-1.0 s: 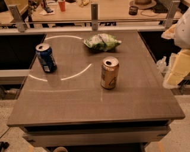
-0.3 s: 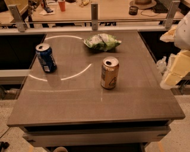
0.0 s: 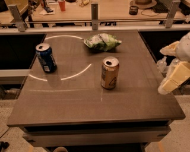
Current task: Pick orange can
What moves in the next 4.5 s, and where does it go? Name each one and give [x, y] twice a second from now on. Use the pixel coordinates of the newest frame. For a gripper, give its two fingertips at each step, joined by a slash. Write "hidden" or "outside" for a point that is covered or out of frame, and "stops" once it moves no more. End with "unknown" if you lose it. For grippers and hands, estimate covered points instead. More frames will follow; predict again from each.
orange can: [110, 73] [110, 73] [110, 73] [110, 73] [110, 73] [110, 73] [110, 73] [110, 73] [110, 73] [109, 69]
robot gripper: [161, 51]/[161, 92] [154, 61]/[155, 97] [152, 65]/[158, 102] [152, 63]/[159, 102] [148, 61]/[149, 99] [140, 58]/[134, 95] [130, 54]/[120, 88] [120, 55]/[111, 87] [111, 56]/[105, 83] [108, 60]/[102, 76]

